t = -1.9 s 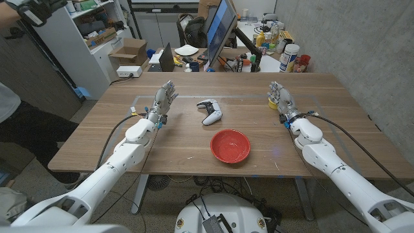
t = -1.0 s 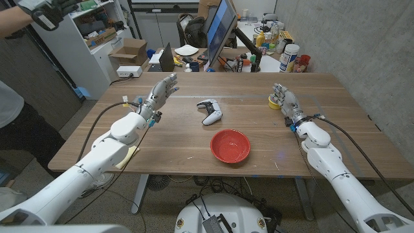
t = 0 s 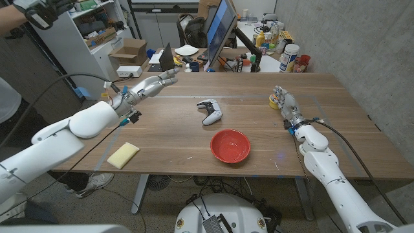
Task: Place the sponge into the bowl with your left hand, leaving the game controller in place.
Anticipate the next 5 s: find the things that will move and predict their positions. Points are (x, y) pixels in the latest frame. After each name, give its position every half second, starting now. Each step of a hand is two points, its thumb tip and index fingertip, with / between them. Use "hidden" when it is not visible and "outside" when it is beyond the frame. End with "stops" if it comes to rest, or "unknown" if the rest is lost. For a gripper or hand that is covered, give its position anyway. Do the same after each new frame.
left robot hand: (177, 80)/(179, 70) (177, 89)/(179, 73) (175, 105)/(181, 83) (167, 115)/(174, 85) (148, 116)/(140, 81) (127, 116)/(103, 87) (117, 116)/(88, 93) (120, 118)/(92, 97) (126, 122)/(100, 105) (128, 129)/(104, 113) (130, 134)/(107, 120)
right robot hand: (272, 98)/(277, 86) (270, 98)/(276, 87) (268, 99)/(274, 88) (266, 98)/(272, 87) (262, 95)/(267, 84) (259, 92)/(264, 81) stops

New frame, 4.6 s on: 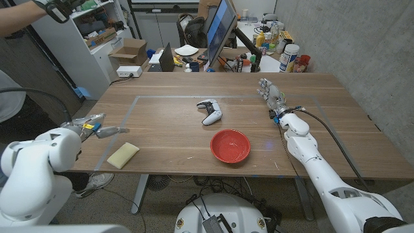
left robot hand: (129, 130)/(105, 115) (130, 135)/(107, 121) (132, 140)/(110, 126) (135, 145)/(111, 132) (137, 148)/(112, 137) (139, 151)/(112, 142) (140, 153)/(113, 146) (135, 162)/(112, 150) (128, 162)/(112, 150) (122, 162)/(112, 151) (119, 160)/(113, 150)
gloved human hand: outside outside outside outside (89, 5)/(94, 0) (92, 6)/(98, 0) (101, 8)/(105, 1) (103, 10)/(108, 3) stops

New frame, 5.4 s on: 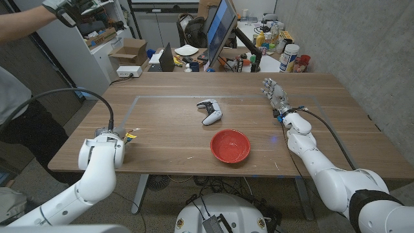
yellow sponge: hidden hidden hidden (127, 130) (132, 125) (143, 120) (154, 117) (165, 116) (174, 115) (184, 115) (195, 117)
left robot hand: (118, 157)/(113, 148) (117, 151)/(115, 141) (118, 142)/(120, 131) (125, 136)/(127, 126) (133, 130)/(134, 120) (144, 125)/(145, 115) (154, 122)/(156, 112) (165, 120)/(167, 111) (174, 119)/(177, 110) (183, 119)/(187, 110) (193, 121)/(198, 111)
gloved human hand: (103, 10)/(106, 5) (99, 10)/(102, 4) (92, 5)/(96, 1) outside outside outside outside outside outside outside outside

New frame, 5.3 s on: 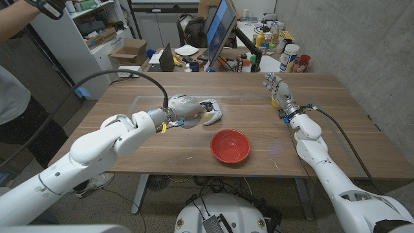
yellow sponge: (201, 118) (210, 121) (217, 124) (220, 126) (222, 127) (225, 132) (228, 137) (230, 142) (230, 144) (234, 144) (235, 146)
left robot hand: (199, 122)/(204, 112) (208, 124)/(213, 115) (214, 127)/(221, 118) (218, 129)/(224, 120) (220, 131)/(226, 122) (222, 135)/(229, 127) (224, 141)/(232, 133) (226, 147)/(234, 138) (226, 149)/(235, 140) (227, 149)/(234, 139) (230, 149)/(234, 135)

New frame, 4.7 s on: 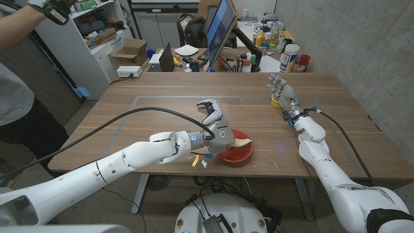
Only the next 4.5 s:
left robot hand: (228, 149)/(234, 137) (232, 150)/(234, 133) (235, 143)/(233, 127) (237, 131)/(231, 118) (235, 124)/(228, 109) (233, 116)/(225, 98) (231, 108)/(221, 87) (229, 100)/(217, 76) (221, 91)/(209, 70) (214, 82)/(200, 64)

